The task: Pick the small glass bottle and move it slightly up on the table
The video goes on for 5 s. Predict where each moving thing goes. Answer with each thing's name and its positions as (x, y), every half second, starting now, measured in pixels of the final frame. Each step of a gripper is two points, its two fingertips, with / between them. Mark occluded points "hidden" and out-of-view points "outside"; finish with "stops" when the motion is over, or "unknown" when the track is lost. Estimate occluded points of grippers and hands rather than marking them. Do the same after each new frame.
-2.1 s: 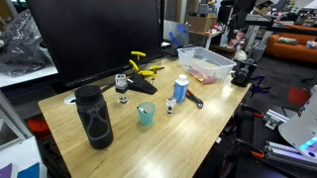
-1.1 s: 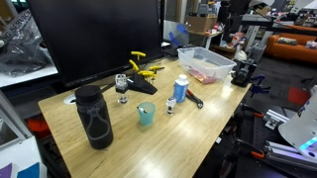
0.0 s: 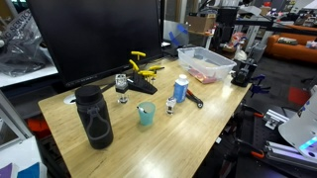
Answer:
gripper: (214, 47)/(219, 51) (199, 64)/(202, 68) (188, 70)/(190, 74) (187, 72)/(186, 76) (178, 87)/(169, 92) (177, 87)/(167, 92) (177, 94)/(167, 100) (172, 99)/(163, 106) (170, 100)/(162, 107) (173, 101)/(166, 110) (172, 104)/(167, 110)

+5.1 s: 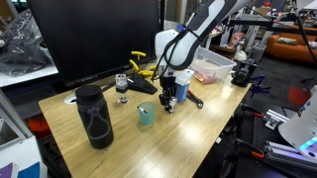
small clear glass bottle: (171, 105) (169, 104) (162, 94) (160, 84) (158, 74) (160, 76) (164, 83) (166, 84) stops
gripper: (171, 105)/(167, 110) (169, 102)/(165, 106) (163, 94)/(158, 96) (157, 81)/(150, 81) (161, 77)/(155, 75) (163, 78)/(157, 76) (167, 84)/(161, 82) (169, 87)/(162, 84) (171, 86)/(158, 82) (171, 86)/(157, 81) (173, 80)/(158, 75)

